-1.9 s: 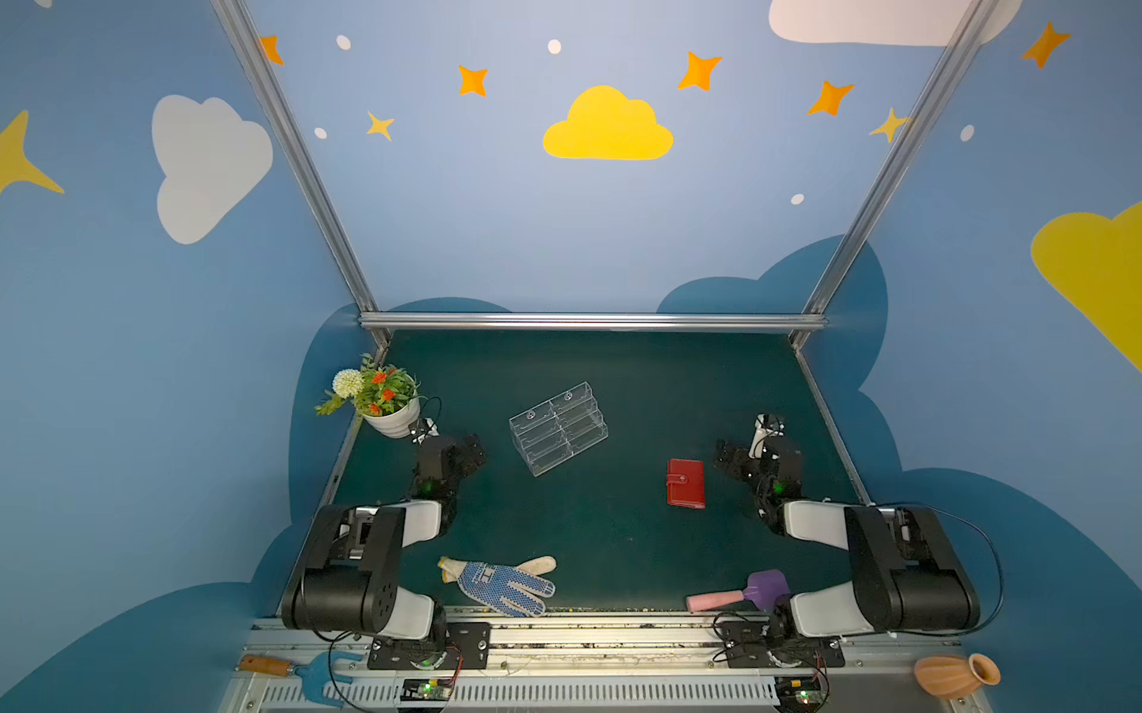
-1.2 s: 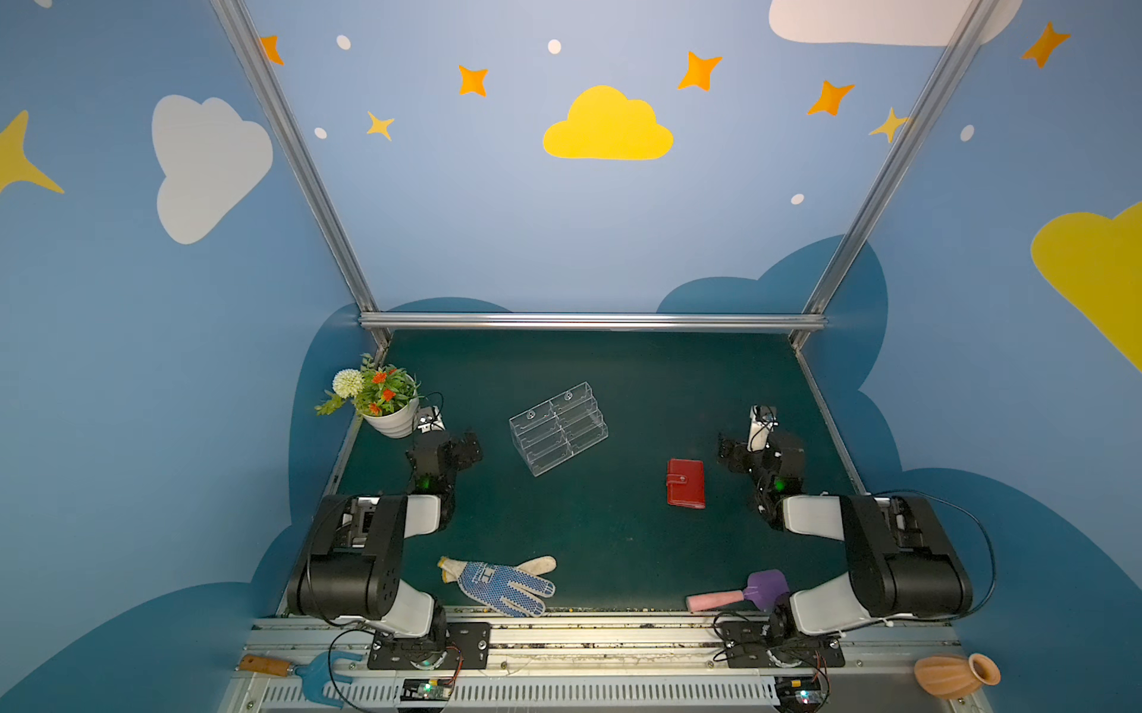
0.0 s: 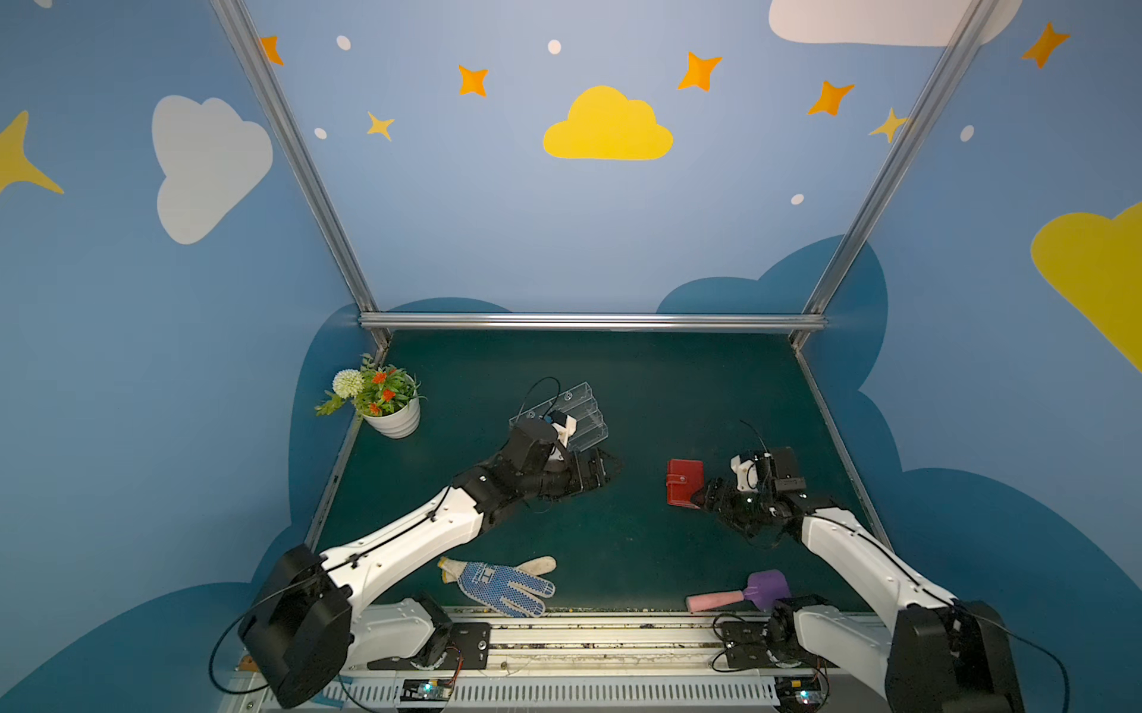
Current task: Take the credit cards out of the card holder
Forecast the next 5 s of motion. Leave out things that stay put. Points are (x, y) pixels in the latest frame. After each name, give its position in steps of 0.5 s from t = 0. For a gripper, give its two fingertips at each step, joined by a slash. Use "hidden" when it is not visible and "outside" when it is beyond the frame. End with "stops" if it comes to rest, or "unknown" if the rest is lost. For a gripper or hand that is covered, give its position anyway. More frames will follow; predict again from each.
red card holder: (685, 483) (685, 483) (676, 483) (662, 493) (652, 497) (645, 500) stops
left gripper: (617, 472)/(608, 453) (639, 488)/(632, 465) (646, 481)/(639, 462) (654, 486)/(648, 474) (652, 494)/(646, 483) (649, 502)/(644, 493) (647, 504)/(641, 497) (642, 504)/(637, 497) (630, 504)/(626, 497) (618, 509)/(616, 503) (620, 511)/(617, 505)
right gripper: (696, 499)/(707, 483) (687, 490)/(698, 478) (687, 494)/(694, 485) (677, 502)/(681, 493) (669, 508)/(671, 497) (662, 511)/(664, 500) (658, 511)/(660, 500) (656, 510)/(658, 499) (655, 510)/(657, 501) (656, 506)/(658, 496) (663, 499)/(666, 480)

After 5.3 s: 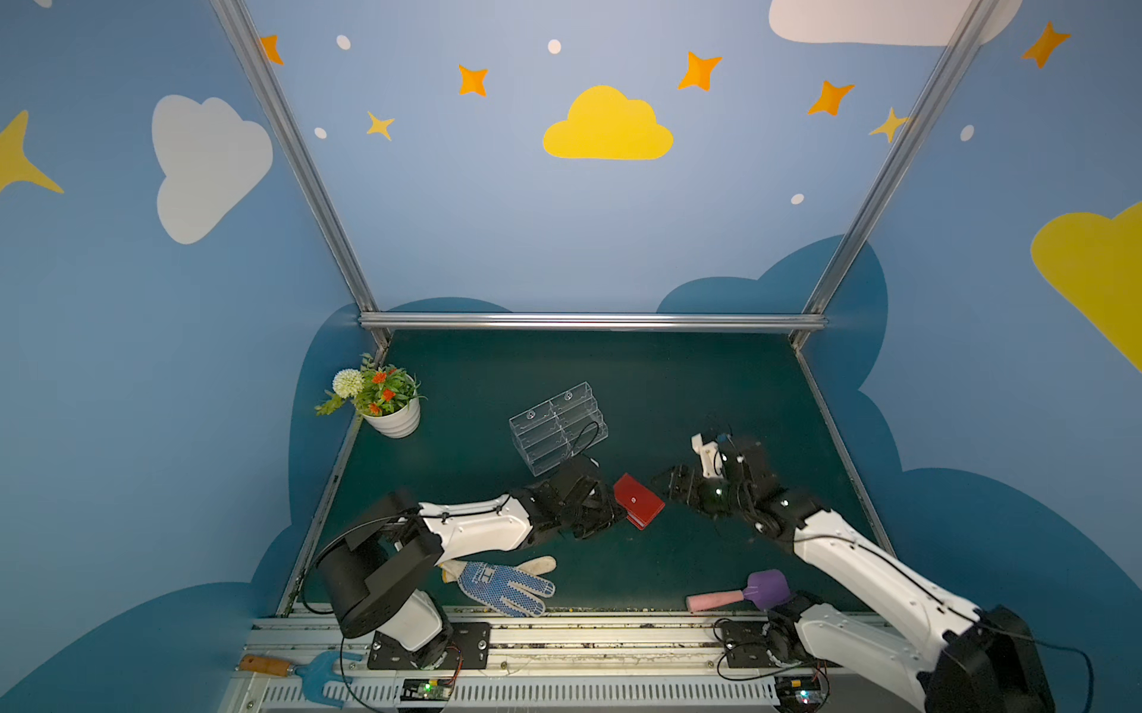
left gripper: (621, 513)/(617, 506) (646, 520)/(642, 513) (655, 509)/(651, 502) (655, 476)/(651, 469) (649, 476)/(645, 468) (612, 476)/(607, 462) (582, 478)/(575, 462) (560, 498)/(561, 479) (545, 511)/(549, 490) (552, 513)/(552, 494) (581, 507)/(576, 491)
right gripper: (667, 494)/(671, 469) (677, 548)/(665, 517) (678, 534)/(666, 503) (698, 509)/(688, 479) (693, 514)/(679, 487) (670, 498)/(665, 481) (645, 477)/(650, 471) (621, 501)/(618, 488) (612, 516)/(602, 498) (621, 503)/(612, 487) (650, 494)/(644, 477)

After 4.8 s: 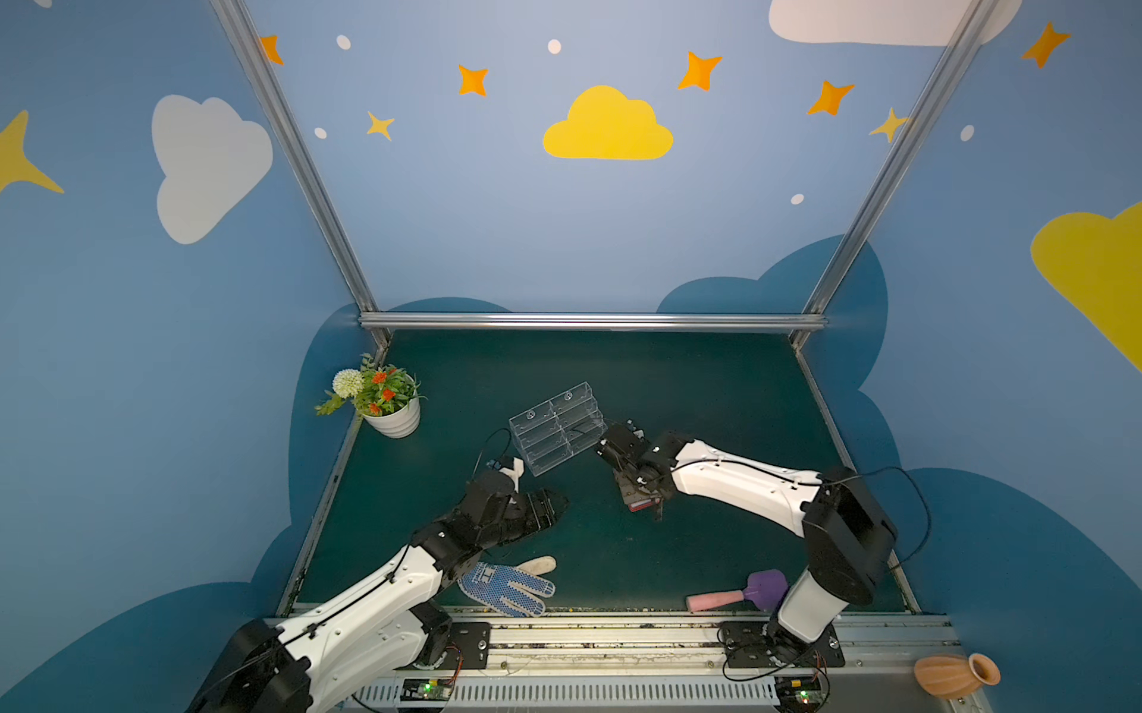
red card holder: (641, 488) (664, 483) (671, 485) (667, 485) (666, 485) (653, 490) (637, 501) (633, 508) stops
left gripper: (564, 512)/(560, 496) (600, 501)/(594, 487) (623, 485)/(617, 469) (639, 478)/(635, 471) (641, 479)/(637, 474) (623, 494)/(621, 488) (608, 501)/(607, 496) (604, 511)/(602, 505) stops
right gripper: (628, 490)/(619, 476) (674, 497)/(673, 478) (696, 501)/(698, 488) (694, 499)/(698, 488) (692, 497)/(696, 487) (683, 496)/(676, 481) (683, 478)/(673, 462) (633, 496)/(625, 486) (618, 503)/(611, 495) (625, 504)/(618, 497) (631, 505)/(625, 496)

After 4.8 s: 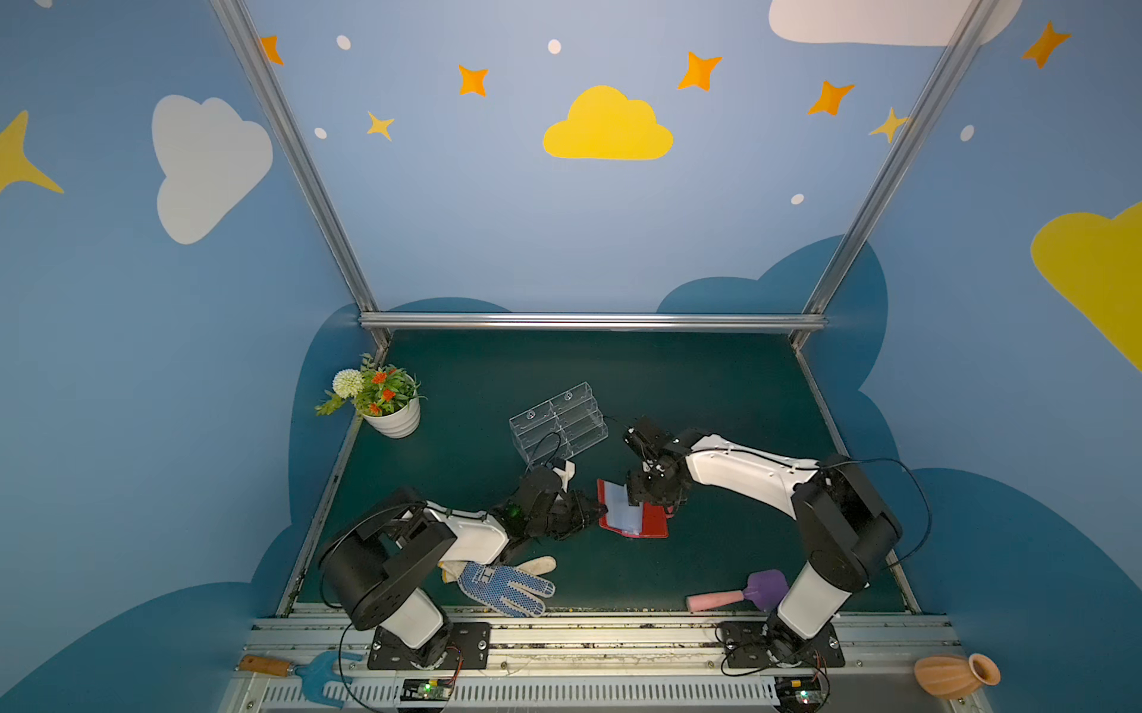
right gripper: (635, 504)/(630, 496) (625, 506)/(618, 497) (629, 506)/(621, 497) (635, 506)/(627, 497) (619, 510)/(610, 500) stops

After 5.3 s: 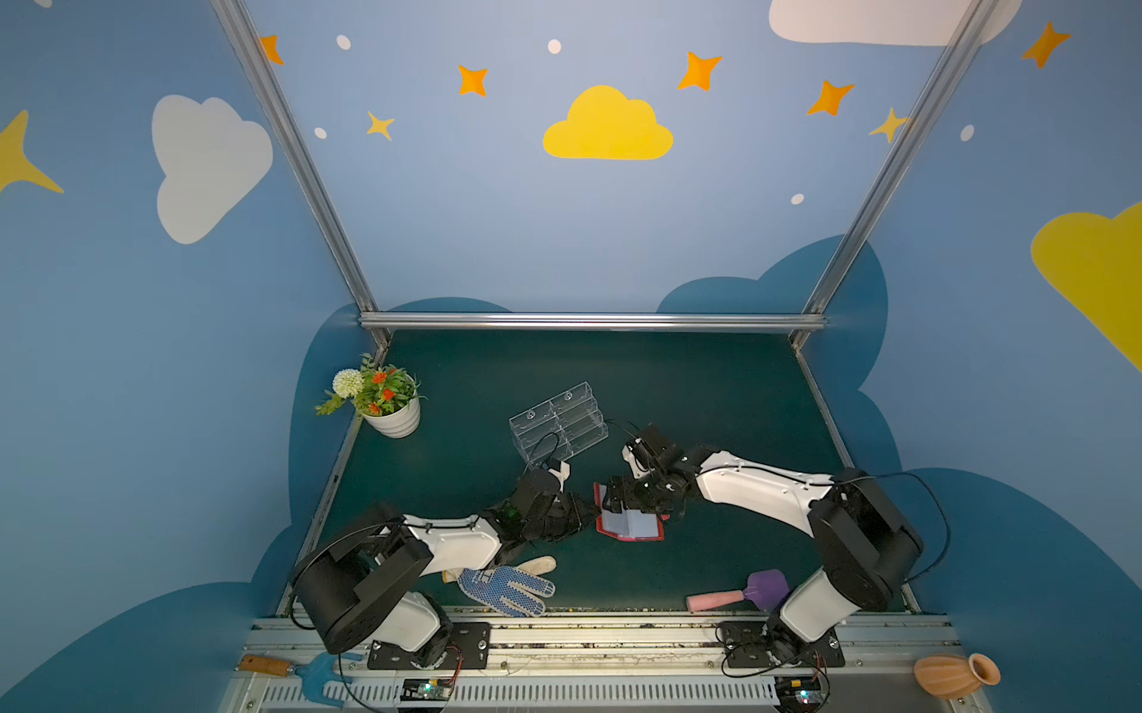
left gripper: (598, 513)/(596, 508) (598, 513)/(596, 508) (598, 513)/(596, 508) (598, 513)/(596, 508) (598, 513)/(596, 508) (598, 513)/(596, 508) (598, 514)/(596, 509) (596, 514)/(595, 509) (598, 513)/(599, 505) (607, 512)/(616, 497) (616, 513)/(625, 499)
right gripper: (612, 512)/(603, 503) (616, 513)/(607, 503) (620, 514)/(611, 504) (619, 516)/(610, 505) (611, 516)/(603, 506) (612, 515)/(605, 506) (619, 514)/(613, 506) (633, 513)/(628, 504) (648, 511)/(644, 503) stops

